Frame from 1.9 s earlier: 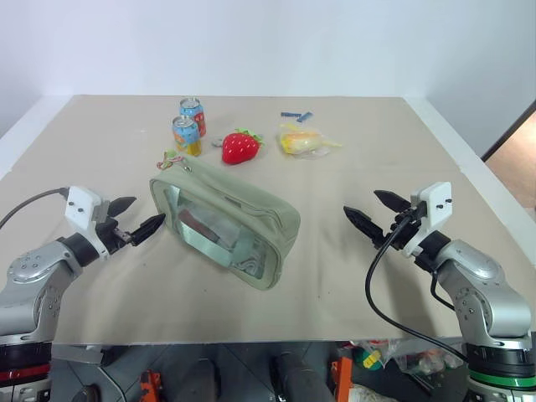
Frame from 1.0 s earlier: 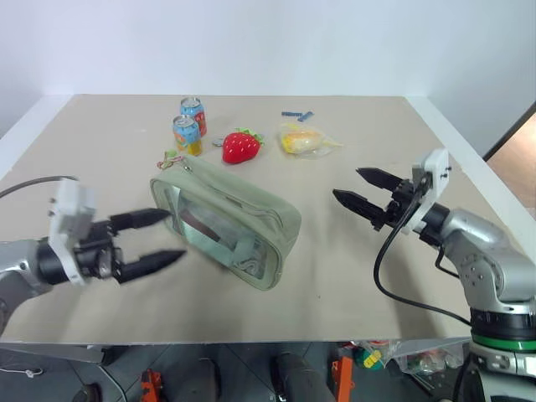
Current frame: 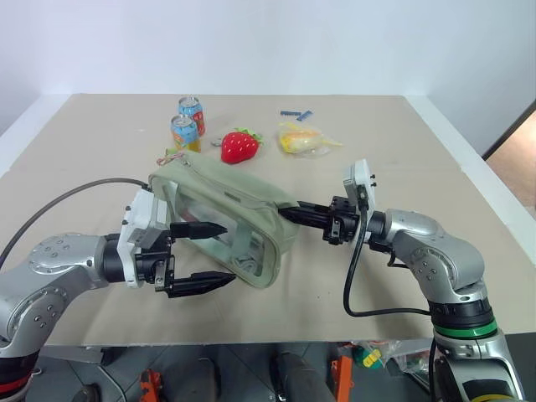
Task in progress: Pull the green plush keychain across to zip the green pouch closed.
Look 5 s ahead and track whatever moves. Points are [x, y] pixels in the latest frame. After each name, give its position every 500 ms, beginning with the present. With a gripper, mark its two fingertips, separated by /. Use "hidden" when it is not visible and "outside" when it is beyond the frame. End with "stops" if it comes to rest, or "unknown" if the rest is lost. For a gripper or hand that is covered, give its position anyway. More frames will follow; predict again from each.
green zippered pouch: [224, 217] [260, 203] [267, 201] stops
green plush keychain: [172, 159] [192, 169] [192, 176] [190, 175] [189, 175] [189, 175] [189, 169] [187, 157] [207, 131] [253, 156] [252, 155]
left gripper: [228, 229]/[236, 276] [234, 233]/[244, 277] [232, 226]/[245, 271] [231, 209]/[247, 249] [180, 168]/[208, 192] [167, 178]/[192, 192] [182, 178]/[199, 187] [188, 170]/[193, 174] [209, 148]/[211, 151] [241, 167]/[245, 177] [213, 160]/[227, 191]
right gripper: [283, 205]/[278, 211] [325, 175]/[324, 183] [338, 126]/[330, 160] [334, 165]/[323, 192] [329, 188]/[324, 194] [330, 188]/[325, 195] [333, 189]/[328, 196] stops

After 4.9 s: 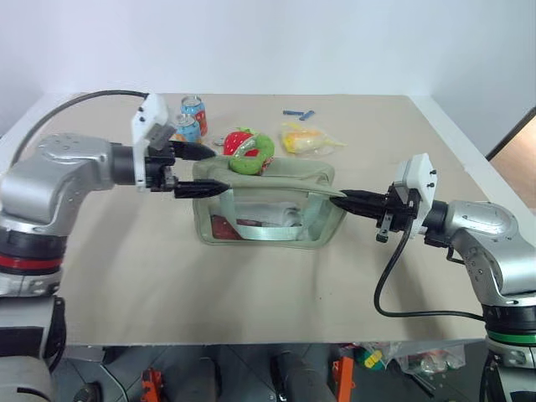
green zippered pouch: [268, 202] [267, 201] [268, 200] [278, 200] [281, 200] [287, 198] [292, 194] stops
green plush keychain: [252, 155] [251, 155] [251, 154] [258, 153] [260, 152] [274, 141] [299, 123] [343, 134] [372, 164] [375, 176] [375, 170]
left gripper: [216, 153]/[230, 187] [200, 187]/[215, 209] [209, 186]/[213, 193] [218, 187]/[221, 190] [221, 187]/[224, 190] [228, 185]/[230, 188] [233, 182]/[236, 185] [234, 182]/[237, 184] [235, 182]/[238, 184] [233, 180]/[239, 186] [228, 173]/[243, 187]
right gripper: [334, 192]/[329, 199] [332, 188]/[327, 196] [344, 151]/[334, 178] [293, 127]/[278, 151] [271, 133]/[263, 144] [281, 125]/[277, 131] [309, 106]/[305, 113] [354, 120]/[349, 126] [377, 155]/[374, 162] [377, 166]/[373, 177] [377, 154]/[366, 175]

